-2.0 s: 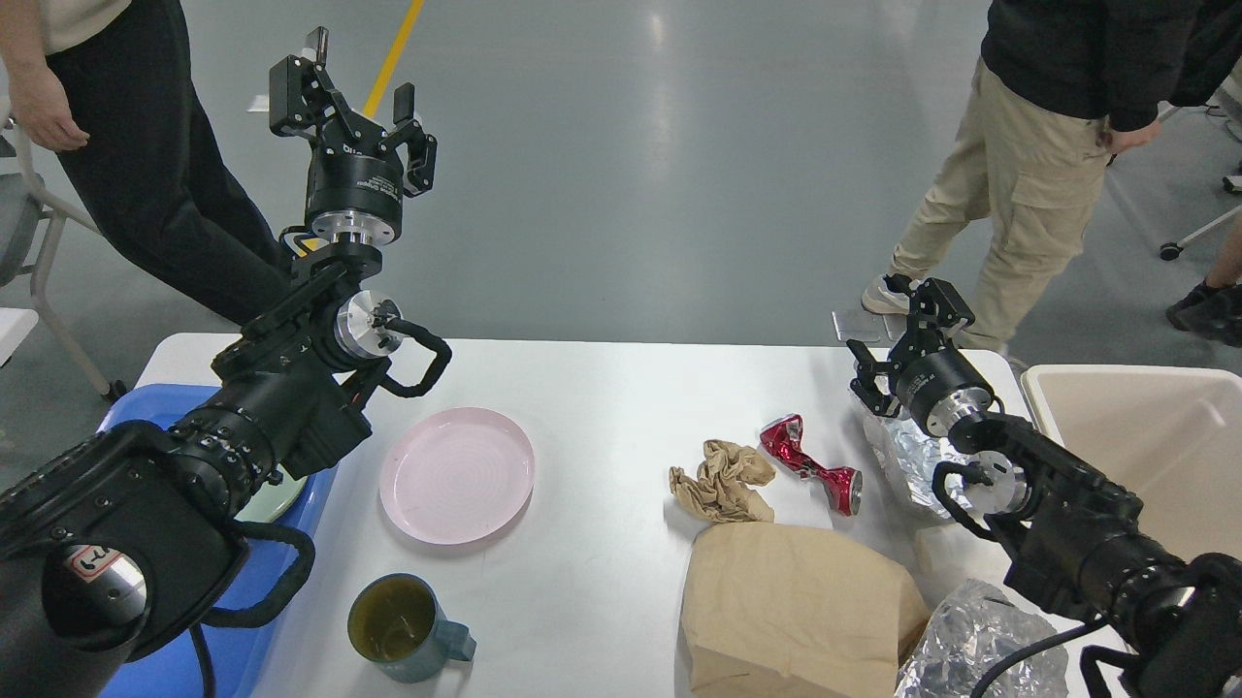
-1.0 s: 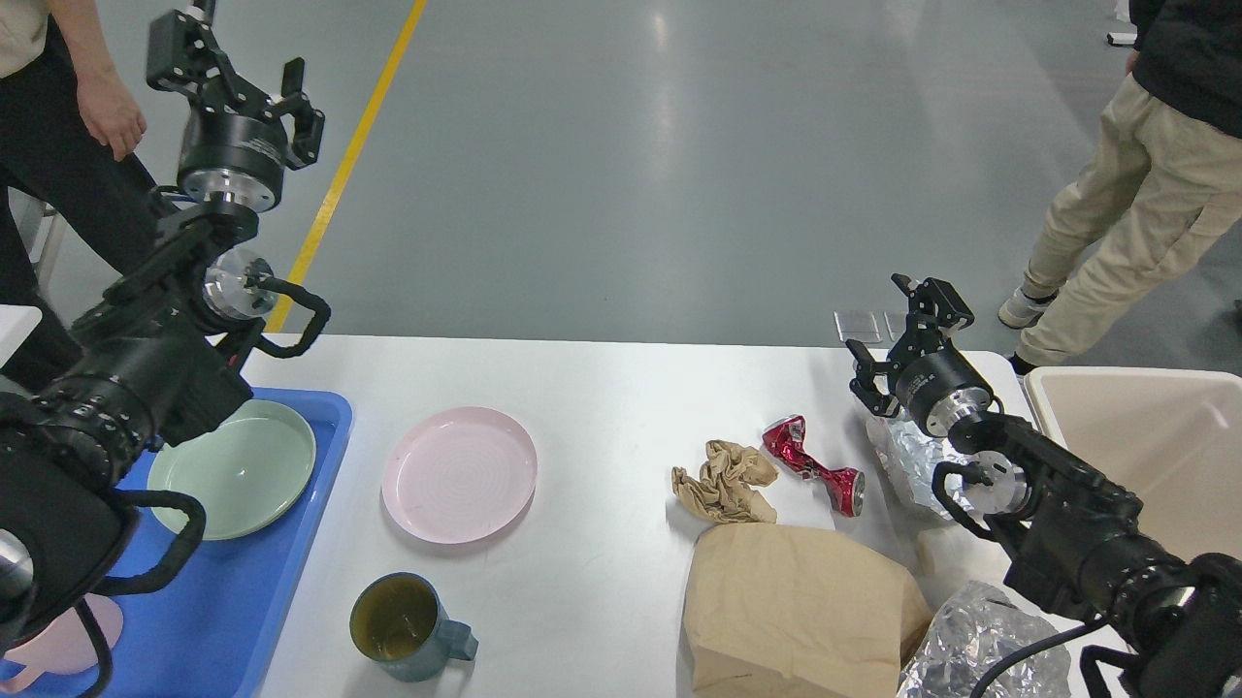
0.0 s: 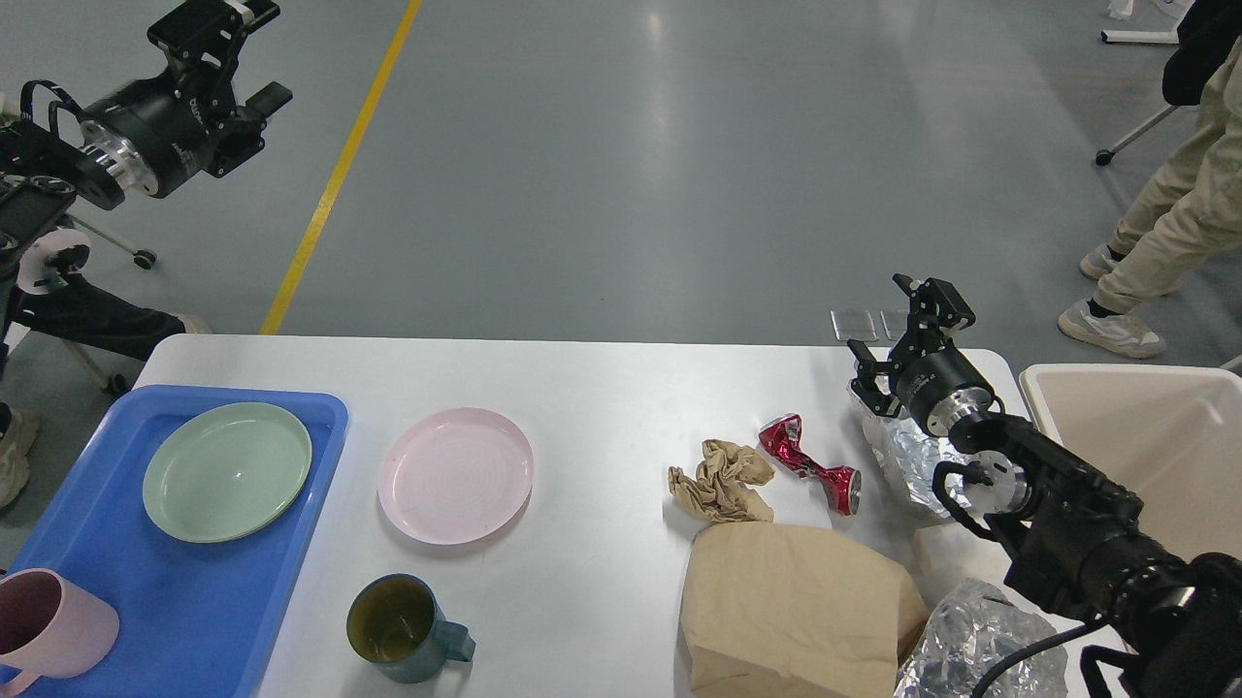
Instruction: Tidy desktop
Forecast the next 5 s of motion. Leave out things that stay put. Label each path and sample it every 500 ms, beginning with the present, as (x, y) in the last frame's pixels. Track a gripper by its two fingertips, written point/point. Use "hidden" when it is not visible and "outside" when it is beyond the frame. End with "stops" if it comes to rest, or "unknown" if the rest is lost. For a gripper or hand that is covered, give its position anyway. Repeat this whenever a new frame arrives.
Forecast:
robot's left gripper: outside/(280, 75) (297, 50)/(289, 126) (297, 76)/(254, 134) (412, 253)/(339, 287) (373, 399)/(276, 383) (426, 557)/(338, 524) (456, 615)/(370, 591) (483, 599)/(402, 580) (474, 629)/(394, 612) (483, 631)/(421, 618) (455, 636)/(440, 634)

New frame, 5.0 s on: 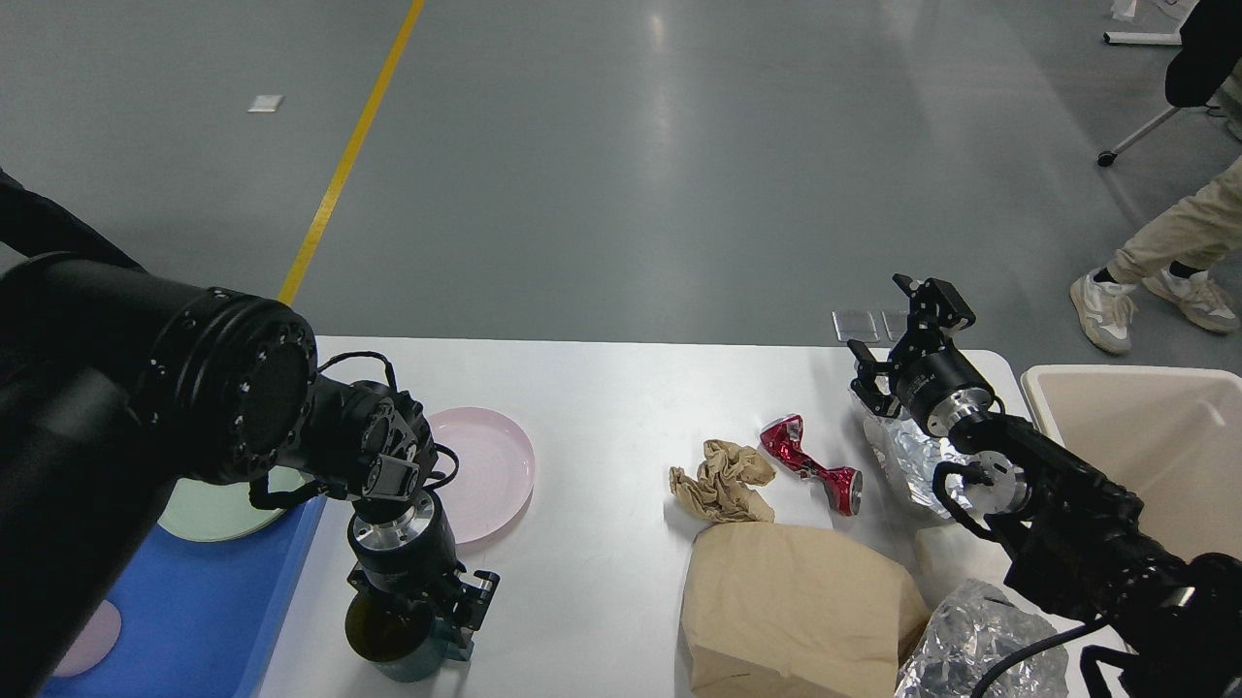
teal mug: (404, 630) (381, 659) (348, 617) (236, 584) (184, 604) (160, 638) (146, 650) stops
robot's left gripper: (453, 637)/(441, 634) (430, 658)/(430, 658) (405, 621)/(405, 621) (268, 538)/(268, 538) (238, 599)/(237, 600) (219, 615)/(196, 619) (229, 611)/(153, 627) (252, 455)/(157, 471) (378, 382)/(291, 356) (466, 424)/(393, 384) (517, 479)/(455, 445)

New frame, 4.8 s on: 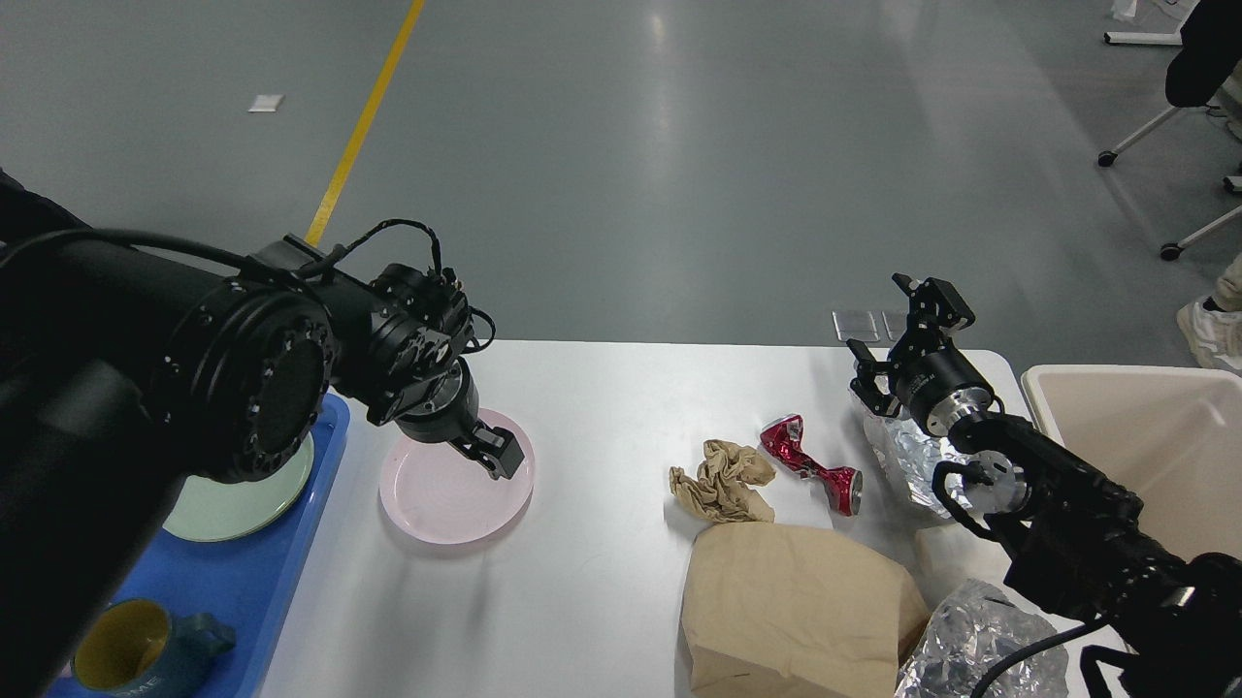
pink plate: (458, 475) (458, 475) (458, 475) (458, 475) (451, 475) (407, 498) (401, 511) (407, 504) (361, 449) (201, 401) (134, 411)
robot's left gripper: (494, 464)/(429, 429) (534, 496)/(472, 467) (537, 502)/(477, 475) (548, 515)/(488, 491) (519, 522)/(483, 508) (476, 508)/(467, 505) (473, 510)/(472, 510) (482, 504)/(482, 504) (486, 417)/(486, 417) (266, 368)/(264, 368) (185, 372)/(184, 372)

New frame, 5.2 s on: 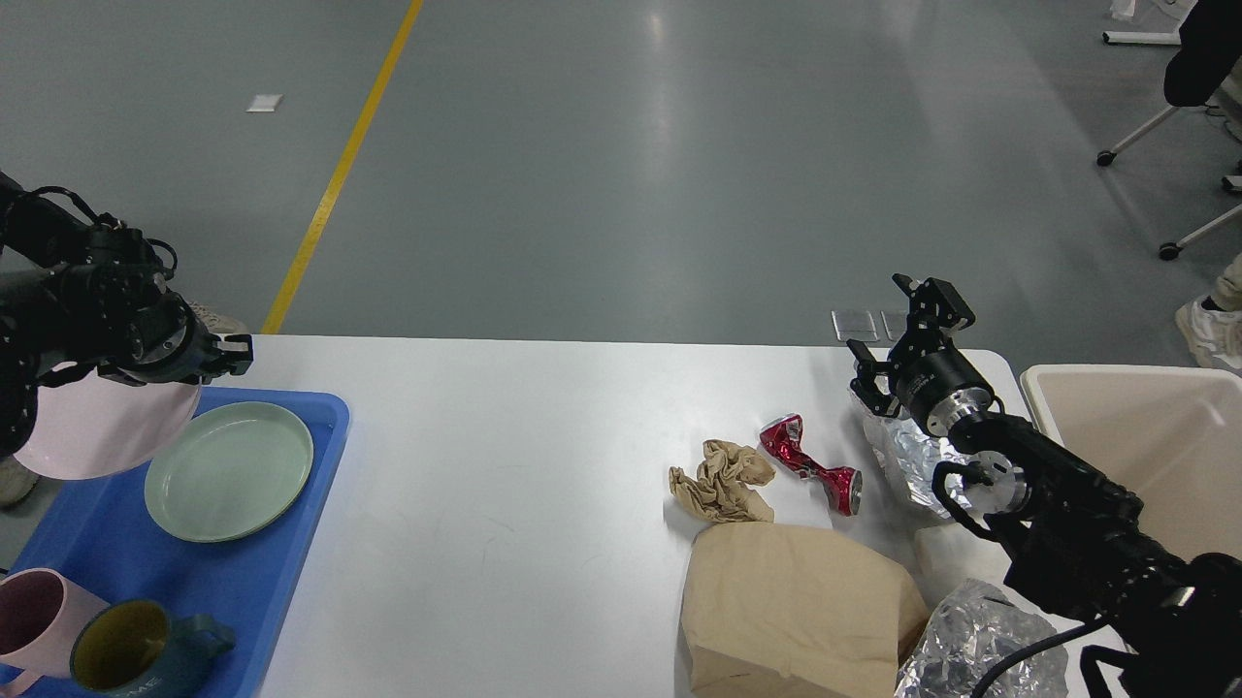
pink plate: (107, 415) (168, 445) (206, 461) (225, 470) stops
robot's left gripper: (194, 371)/(193, 371) (246, 409)/(243, 409) (289, 418)/(275, 419) (310, 429)/(255, 434) (371, 297)/(292, 307) (499, 52)/(434, 103) outside/(501, 63) (563, 15)/(581, 110) (556, 115)/(581, 197) (512, 254)/(542, 323) (485, 283)/(521, 347)

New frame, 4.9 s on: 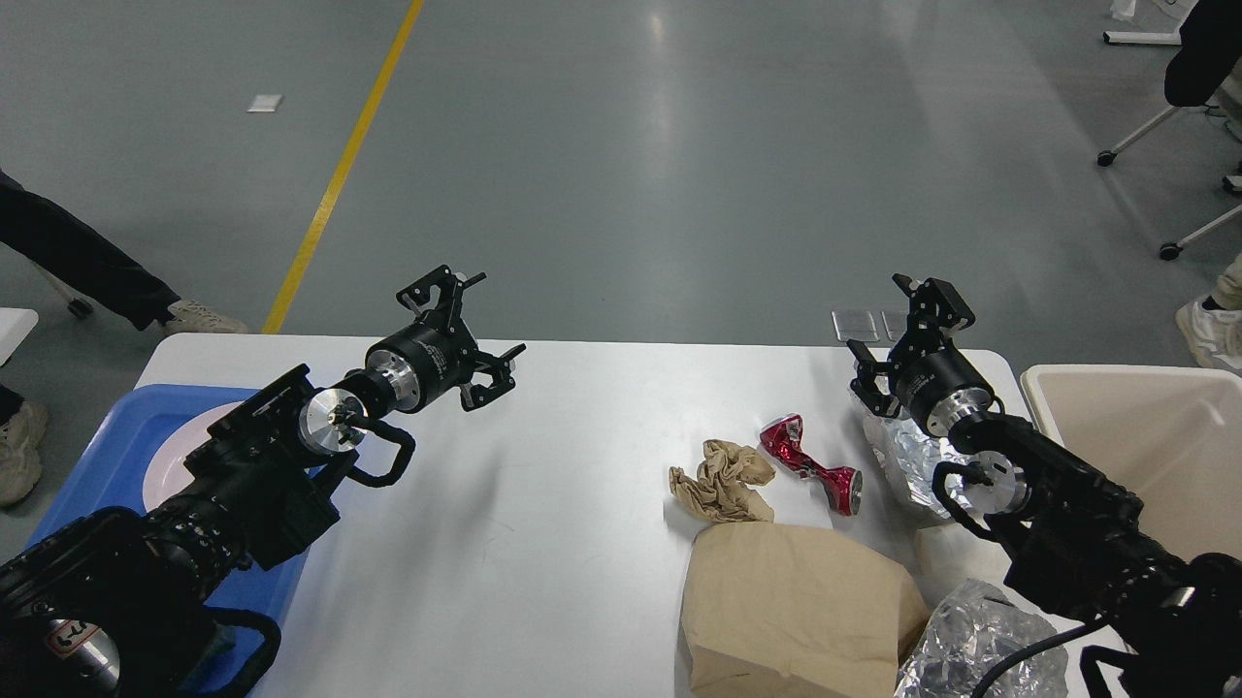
robot's left gripper: (484, 284)/(520, 348) (476, 277)/(518, 338) (431, 258)/(485, 312) stops
robot's right gripper: (888, 275)/(848, 335) (888, 275)/(848, 335) (888, 275)/(848, 335) (888, 275)/(848, 335) (888, 275)/(848, 335) (897, 269)/(856, 329) (957, 260)/(906, 317) (954, 271)/(904, 328) (960, 282)/(910, 338) (961, 199)/(906, 259) (1032, 112)/(986, 185)

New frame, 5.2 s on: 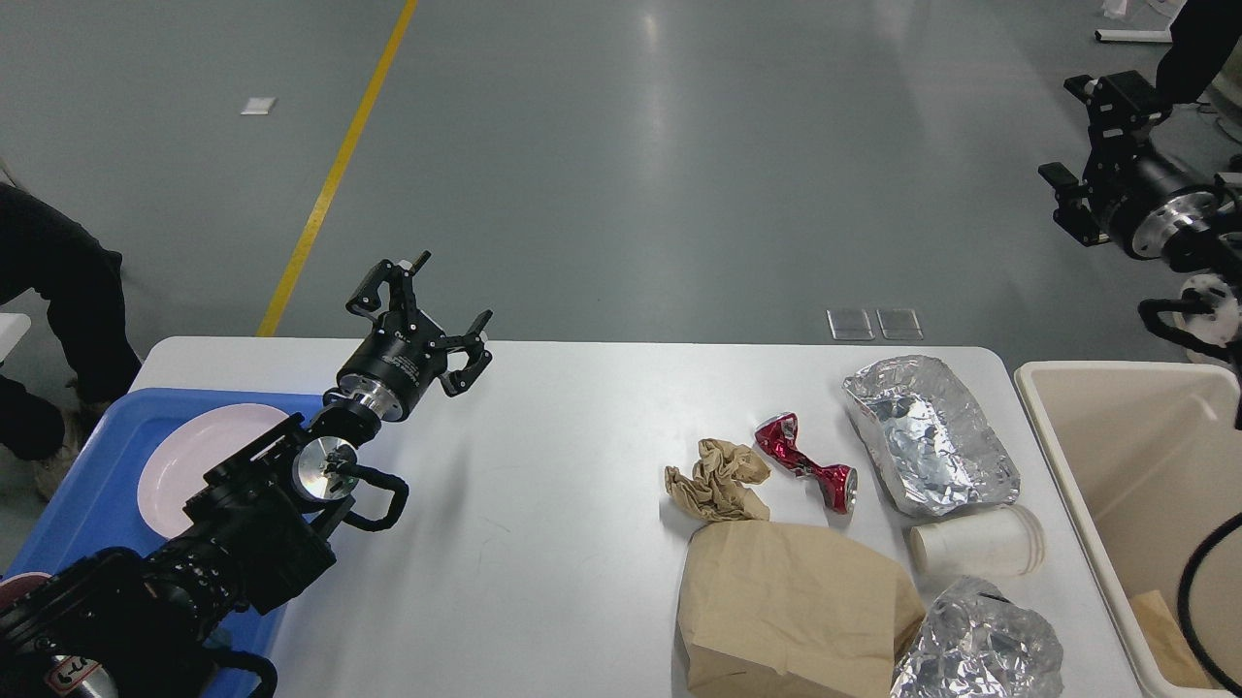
aluminium foil tray: (935, 438) (935, 438) (935, 438) (935, 438) (935, 438) (935, 438) (935, 438) (935, 438) (935, 438) (928, 425) (916, 403)
robot's right gripper: (1063, 80)/(1043, 159) outside/(1150, 48) outside (1034, 120)/(1136, 113) (907, 275)/(992, 255) (872, 393)/(944, 373) (855, 439)/(922, 425) (844, 447)/(906, 439) (866, 444)/(887, 442) (884, 467)/(884, 467) (873, 393)/(873, 393)

